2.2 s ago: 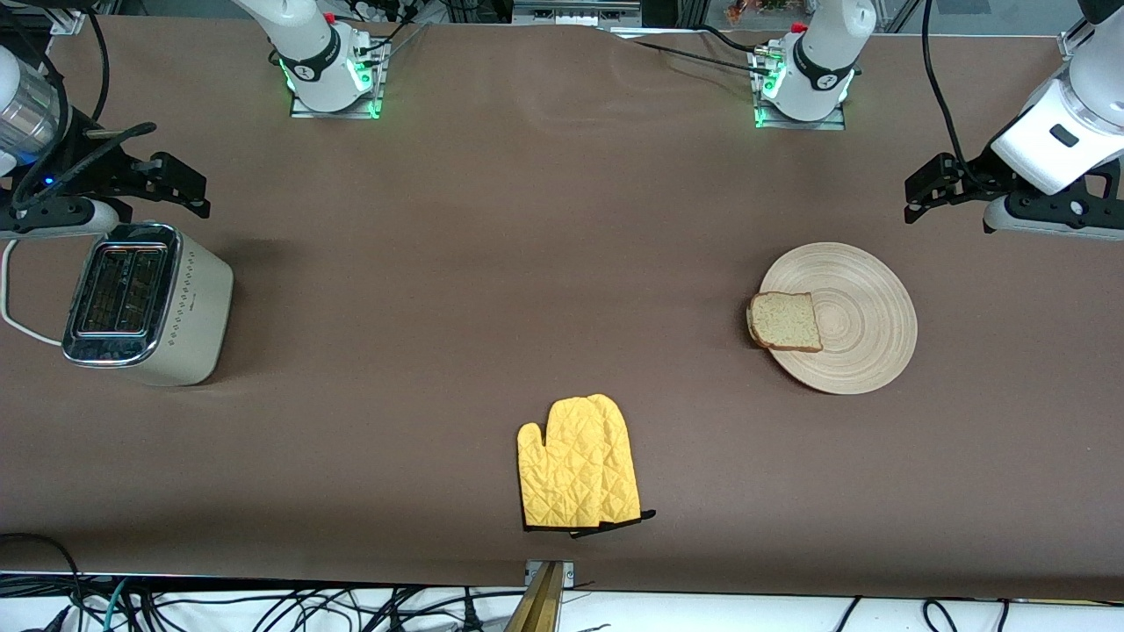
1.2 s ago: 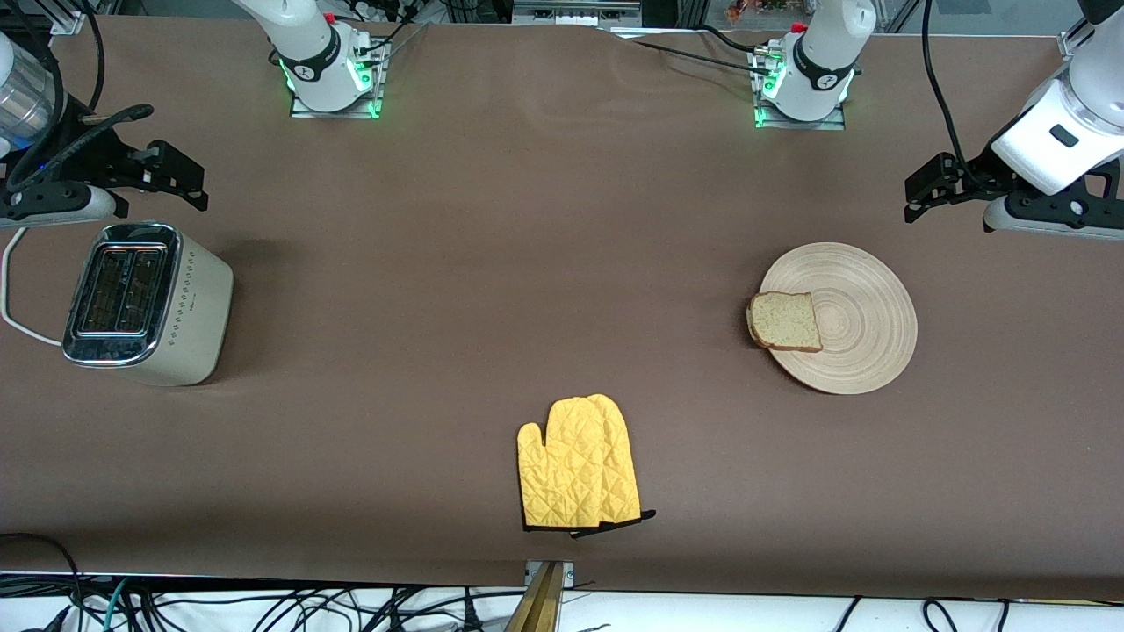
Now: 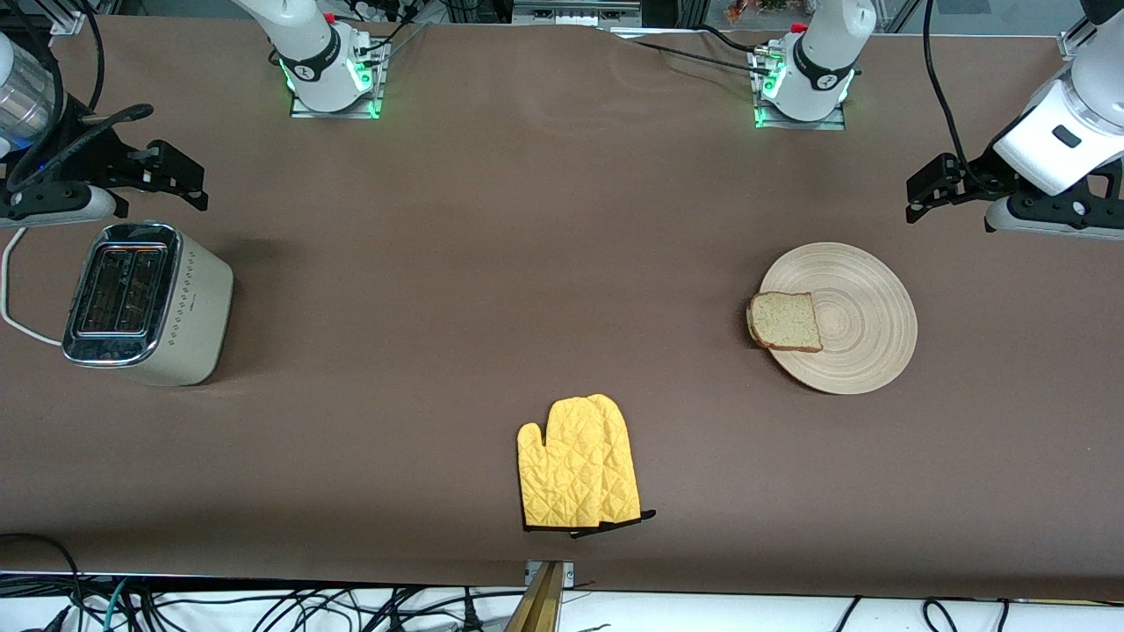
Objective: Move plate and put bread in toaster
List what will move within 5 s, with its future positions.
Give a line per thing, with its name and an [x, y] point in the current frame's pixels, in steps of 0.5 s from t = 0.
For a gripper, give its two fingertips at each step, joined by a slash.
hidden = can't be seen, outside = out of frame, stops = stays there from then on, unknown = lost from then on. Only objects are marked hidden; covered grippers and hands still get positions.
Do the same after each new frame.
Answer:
robot's left gripper: [918, 216]/[991, 224] [920, 215]/[992, 223] [921, 215]/[993, 223] [921, 215]/[993, 223] [922, 216]/[994, 223] [921, 218]/[993, 225] [920, 218]/[992, 225] [941, 253]/[1000, 250] [964, 273]/[996, 281] [919, 289]/[931, 301] [910, 296]/[918, 309]

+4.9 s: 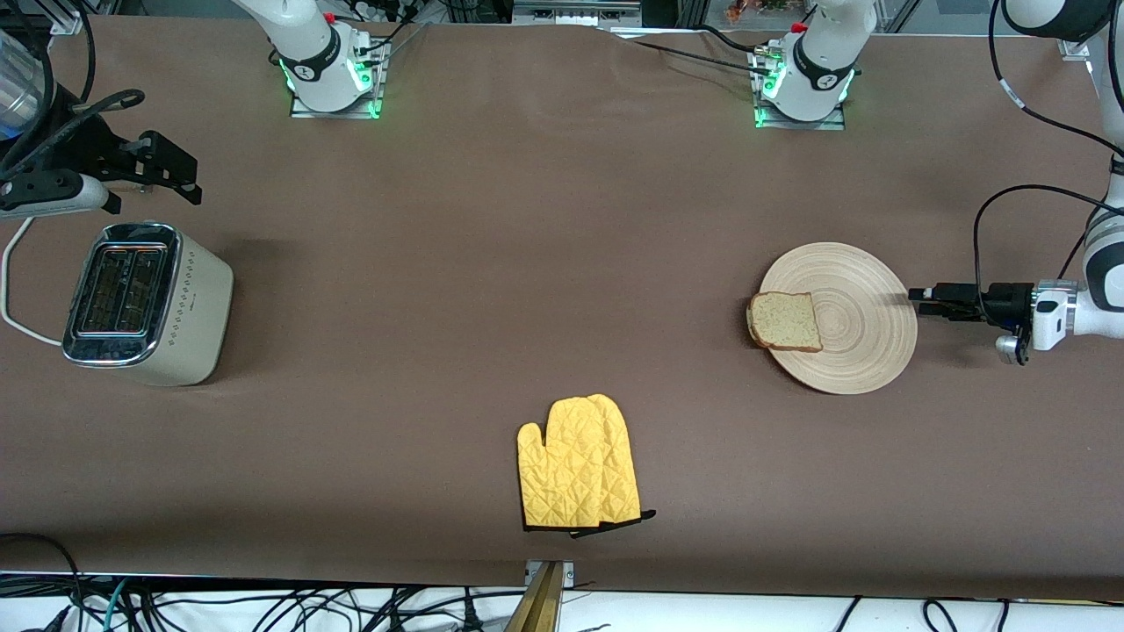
round wooden plate: [838, 318] [838, 318] [835, 319] [809, 325] [718, 342] [603, 303] [577, 306] [564, 311] stops
slice of bread: [785, 321] [785, 321] [778, 321] [749, 327] [655, 343] [545, 295] [524, 297] stops
robot's left gripper: [911, 296]/[920, 309] [893, 303]/[897, 312] [896, 315]/[897, 317] [873, 320]/[874, 321] [785, 339]/[785, 340] [668, 313]/[670, 315] [629, 317]/[631, 319] [630, 317]/[636, 324] [703, 320]/[715, 341] [820, 318]/[845, 355] [873, 321]/[928, 352]
robot's right gripper: [121, 207]/[195, 198] [128, 206]/[202, 196] [128, 207]/[202, 196] [128, 207]/[202, 196] [133, 208]/[209, 197] [149, 210]/[223, 198] [154, 214]/[228, 201] [185, 229]/[253, 215] [295, 296]/[347, 283] [387, 325]/[425, 323] [436, 312]/[465, 313]

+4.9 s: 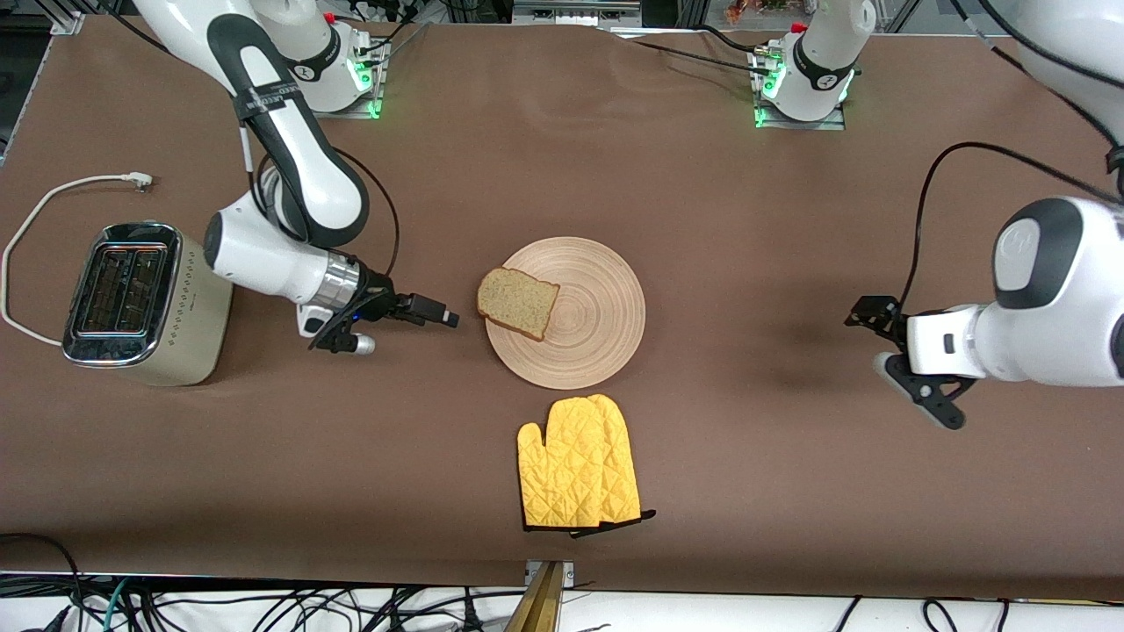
slice of bread: [518, 302] [518, 302] [518, 302] [518, 302] [518, 302] [518, 303] [514, 308] [472, 307] [342, 293] [228, 282] [144, 274]
robot's left gripper: [855, 321]/[896, 359] [860, 293]/[930, 300] [900, 240]/[972, 248] [903, 234]/[973, 244] [908, 232]/[979, 241] [908, 231]/[978, 240] [908, 230]/[978, 240] stops
robot's right gripper: [427, 320]/[457, 321] [451, 301]/[481, 301] [461, 294]/[488, 294] [471, 295]/[491, 294] [480, 295]/[491, 295] [486, 296]/[489, 296] [487, 300]/[489, 300] [469, 301]/[471, 300] [331, 297]/[334, 295] [180, 282]/[183, 281] [87, 272]/[92, 271]

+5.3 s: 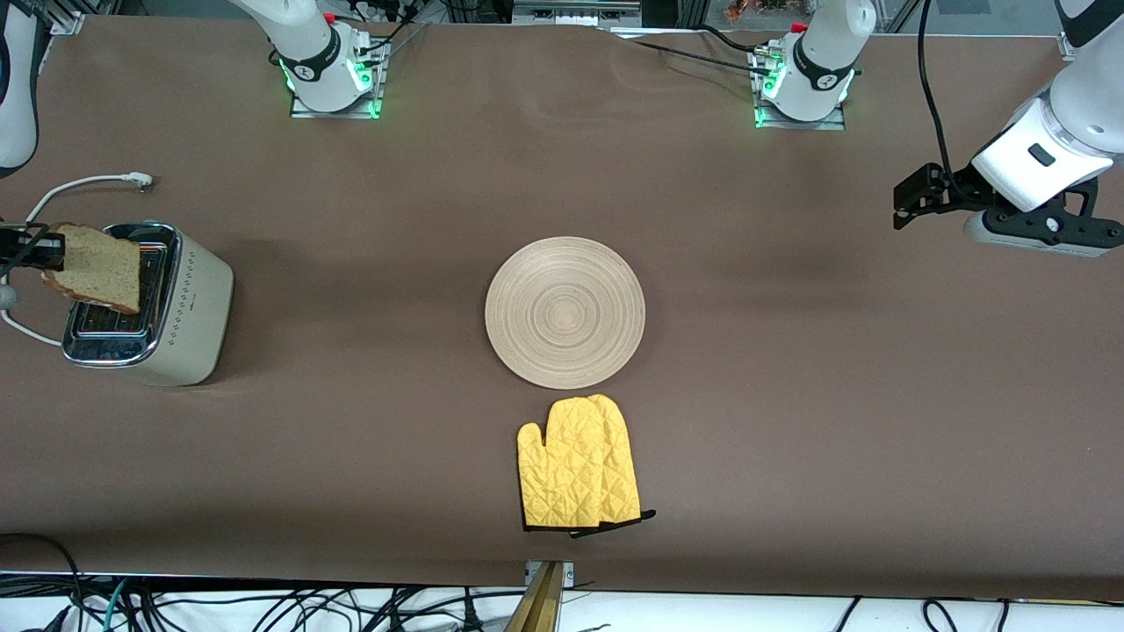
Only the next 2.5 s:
slice of bread: [93, 269] [90, 270] [99, 280] [111, 290] [122, 294] [133, 298]
robot's right gripper: [53, 265]/[58, 265] [50, 270]/[54, 270] [60, 280]/[65, 280] [63, 291]/[78, 291] [68, 296]/[135, 294] [97, 234]/[167, 225]

